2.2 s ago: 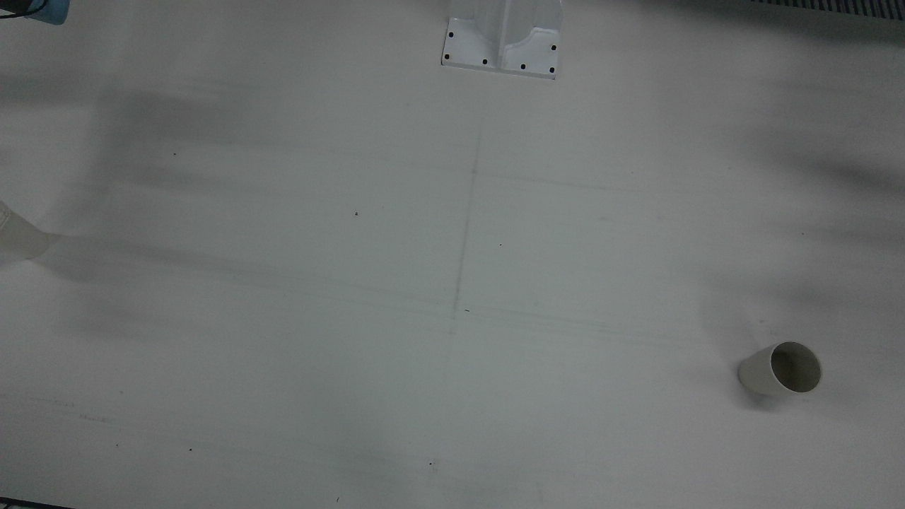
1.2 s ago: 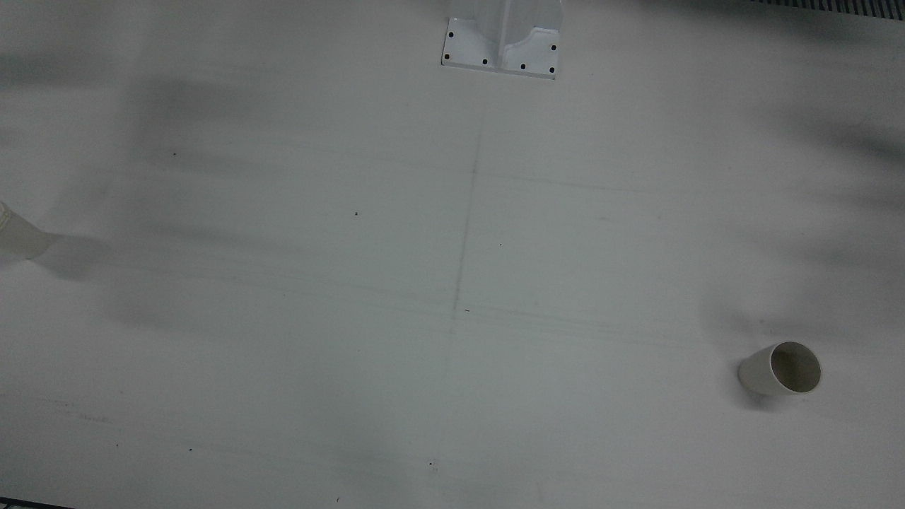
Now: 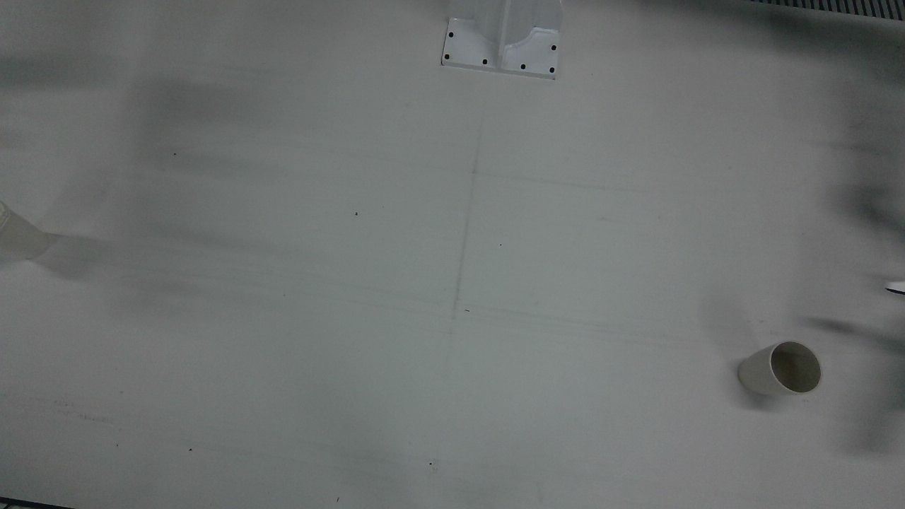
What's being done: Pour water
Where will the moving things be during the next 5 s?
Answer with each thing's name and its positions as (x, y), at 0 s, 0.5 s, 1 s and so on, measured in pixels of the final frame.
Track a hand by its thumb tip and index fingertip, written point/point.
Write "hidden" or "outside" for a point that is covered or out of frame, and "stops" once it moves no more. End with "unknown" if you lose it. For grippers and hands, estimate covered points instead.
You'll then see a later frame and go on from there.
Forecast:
beige paper cup: (781, 369) (781, 369) (781, 369) (781, 369) (779, 368) (778, 366) (778, 367) (778, 367) (776, 361) (771, 344) (766, 329)
right robot hand: (887, 286)/(904, 427) (849, 301)/(876, 443) (818, 313)/(852, 450) (787, 325)/(827, 457) (766, 326)/(801, 457) (751, 325)/(777, 451) (748, 333)/(764, 424) (746, 342)/(750, 398) (742, 339)/(739, 376) (733, 321)/(730, 362) (725, 304)/(723, 349)

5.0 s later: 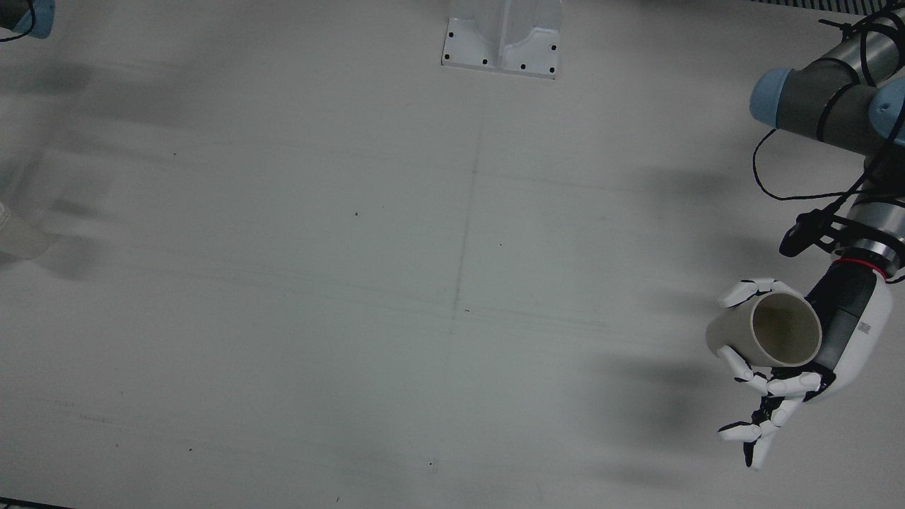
beige paper cup: (766, 329) (767, 329) (768, 329) (768, 327) (767, 327) (766, 327) (765, 328) (771, 328) (765, 326) (740, 319) (707, 311)
left robot hand: outside outside outside outside outside outside (17, 191)/(0, 262) (24, 200)/(7, 258) (26, 207)/(11, 253) (16, 204)/(5, 248) (11, 200)/(3, 240)
right robot hand: (725, 304)/(723, 349) (725, 304)/(723, 349) (725, 304)/(724, 348) (725, 302)/(724, 347) (725, 302)/(723, 347) (724, 302)/(721, 347) (723, 302)/(720, 348) (727, 303)/(726, 349) (722, 300)/(721, 346) (700, 293)/(696, 339) (671, 284)/(663, 329)

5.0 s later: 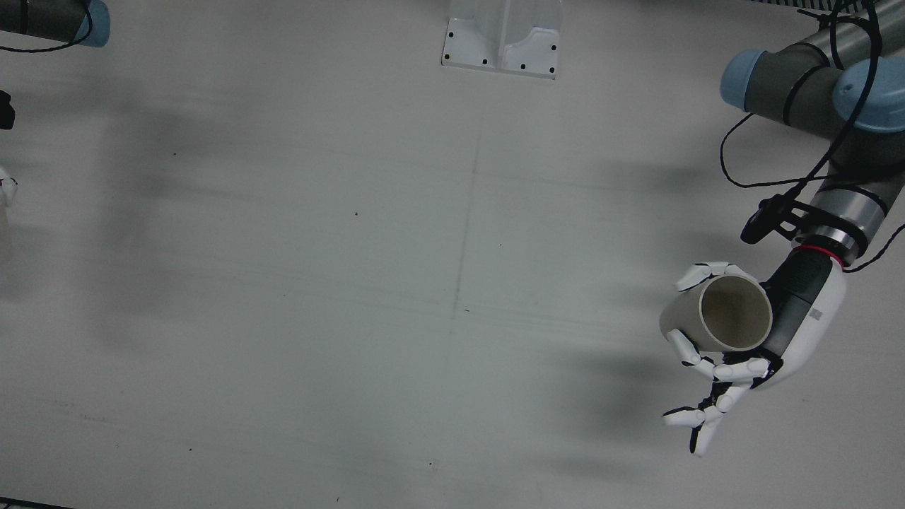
beige paper cup: (718, 314) (603, 279) (487, 245) (372, 211) (350, 195) (360, 186) (406, 196) (546, 258) (686, 320) (781, 354) (814, 359)
stack of beige paper cups: (0, 229) (20, 197) (41, 166) (62, 134) (178, 81) (153, 70) (116, 66) hidden hidden hidden hidden
left robot hand: (7, 202)/(0, 243) (47, 177)/(35, 206) (87, 151)/(70, 169) (128, 125)/(105, 131) (221, 53)/(229, 82) (206, 46)/(209, 82) (181, 49)/(175, 89) outside outside outside outside
right robot hand: (680, 287)/(673, 332) (585, 253)/(565, 301) (489, 218)/(457, 269) (394, 184)/(349, 237) (369, 164)/(323, 224) (384, 154)/(329, 209) (430, 164)/(370, 213) (546, 228)/(508, 274) (662, 292)/(646, 336) (742, 328)/(739, 370) (774, 334)/(774, 376)

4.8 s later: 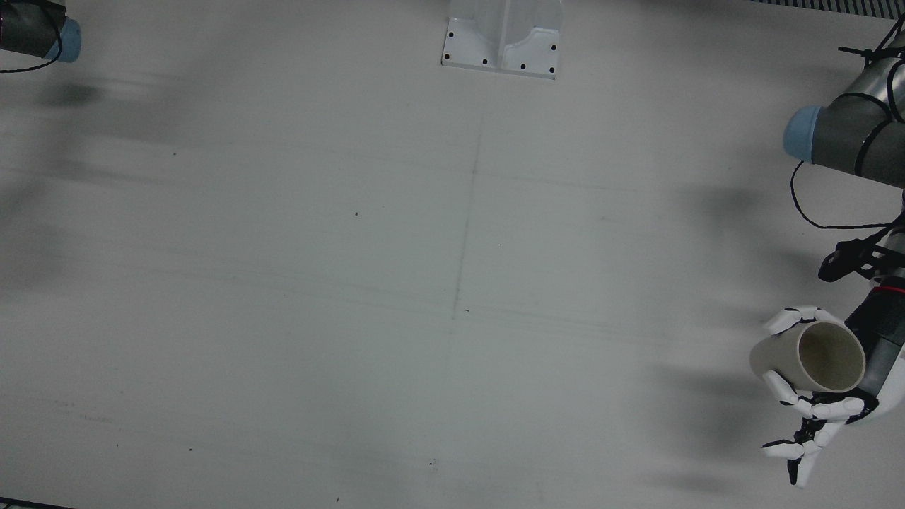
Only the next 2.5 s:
beige paper cup: (810, 356) (822, 365) (834, 374) (842, 380) stops
right robot hand: (769, 331)/(769, 373) (784, 341)/(783, 381) (798, 350)/(797, 389) (808, 358)/(807, 394) stops

